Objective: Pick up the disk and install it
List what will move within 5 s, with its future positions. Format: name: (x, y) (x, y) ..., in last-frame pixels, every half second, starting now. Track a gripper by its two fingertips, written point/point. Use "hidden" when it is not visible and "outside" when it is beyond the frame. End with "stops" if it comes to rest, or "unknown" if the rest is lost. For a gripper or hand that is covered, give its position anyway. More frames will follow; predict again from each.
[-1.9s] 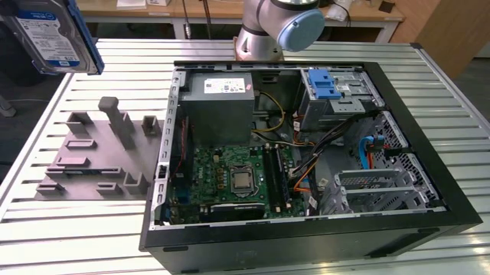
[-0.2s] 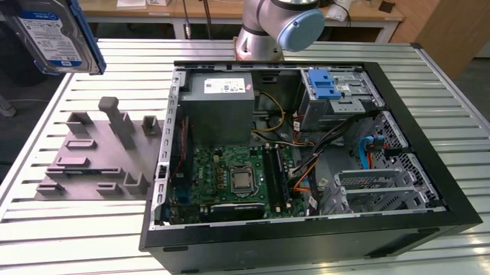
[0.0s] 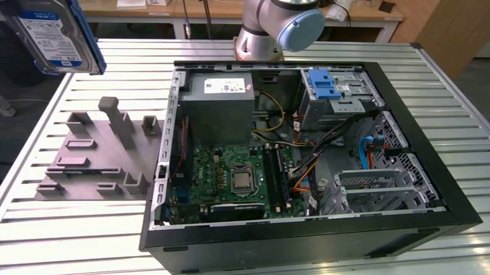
hard disk in blue caddy: (51, 32) (51, 32) (50, 30) (50, 29) (49, 29) stops
black robot gripper: (11, 13)/(19, 7) (11, 13)/(19, 7) (10, 11)/(18, 5) (9, 10)/(17, 4) (9, 9)/(16, 3) stops

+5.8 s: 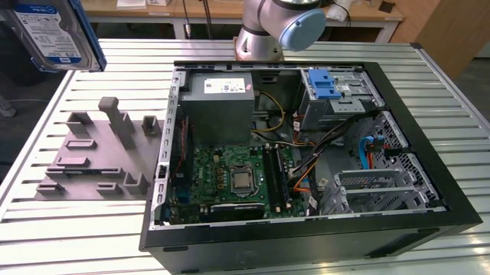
hard disk in blue caddy: (50, 27) (51, 29) (52, 31) (53, 31) (55, 31) (56, 31) (57, 32) (58, 32) stops
black robot gripper: (8, 8)/(16, 2) (9, 10)/(17, 3) (11, 11)/(18, 5) (12, 11)/(20, 5) (14, 11)/(22, 5) (16, 12)/(23, 5) (16, 12)/(24, 6) (17, 12)/(25, 6) stops

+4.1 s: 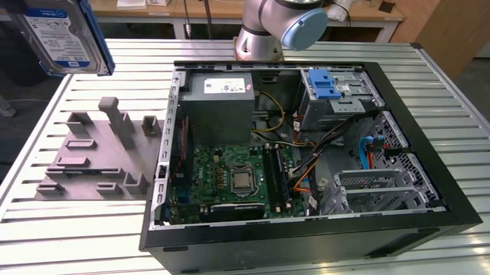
hard disk in blue caddy: (59, 32) (60, 32) (62, 32) (63, 32) (64, 32) (66, 32) (67, 32) (68, 32) stops
black robot gripper: (18, 12)/(26, 6) (20, 12)/(27, 6) (21, 12)/(29, 6) (22, 12)/(30, 6) (24, 12)/(31, 6) (25, 12)/(33, 6) (27, 12)/(34, 6) (28, 12)/(35, 6) (30, 12)/(36, 6) stops

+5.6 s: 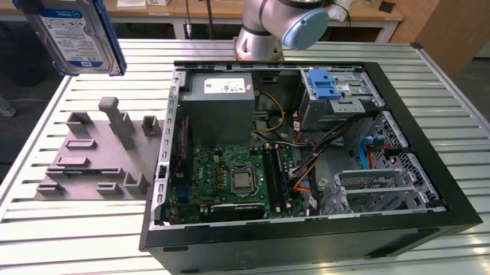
hard disk in blue caddy: (73, 32) (74, 32) (75, 32) (76, 32) (78, 32) (79, 32) (81, 32) (83, 32) (85, 32) (87, 32) (89, 32)
black robot gripper: (34, 12)/(41, 6) (35, 12)/(42, 6) (36, 12)/(43, 6) (37, 12)/(44, 6) (39, 12)/(45, 6) (40, 12)/(47, 6) (42, 12)/(49, 6) (44, 12)/(51, 6) (46, 12)/(53, 6) (48, 12)/(55, 6) (51, 12)/(57, 6)

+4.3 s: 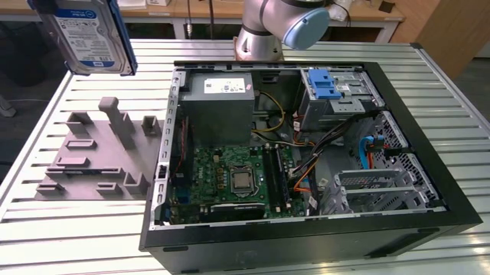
hard disk in blue caddy: (86, 32) (88, 32) (90, 32) (93, 32) (95, 32) (96, 32) (98, 32) (100, 32) (101, 32) stops
black robot gripper: (47, 12)/(54, 6) (50, 12)/(57, 6) (52, 12)/(59, 6) (55, 12)/(61, 6) (58, 12)/(64, 6) (60, 12)/(66, 6) (61, 12)/(67, 6) (63, 12)/(69, 6) (65, 12)/(71, 6) (68, 12)/(74, 6) (70, 12)/(76, 6)

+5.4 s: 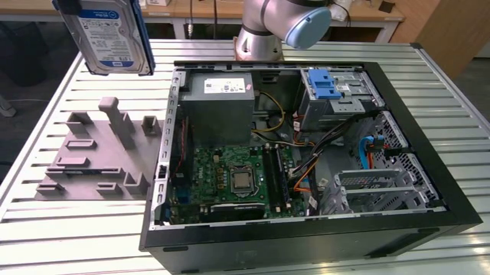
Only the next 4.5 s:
hard disk in blue caddy: (106, 32) (107, 32) (108, 32) (109, 32) (111, 32) (112, 33) (114, 34) (114, 37) (115, 40) (119, 40)
black robot gripper: (71, 12)/(77, 6) (72, 12)/(78, 6) (73, 12)/(79, 6) (74, 12)/(80, 6) (75, 12)/(81, 6) (77, 13)/(83, 7) (80, 14)/(85, 8) (79, 18)/(84, 11) (80, 20)/(85, 13) (83, 21)/(89, 14)

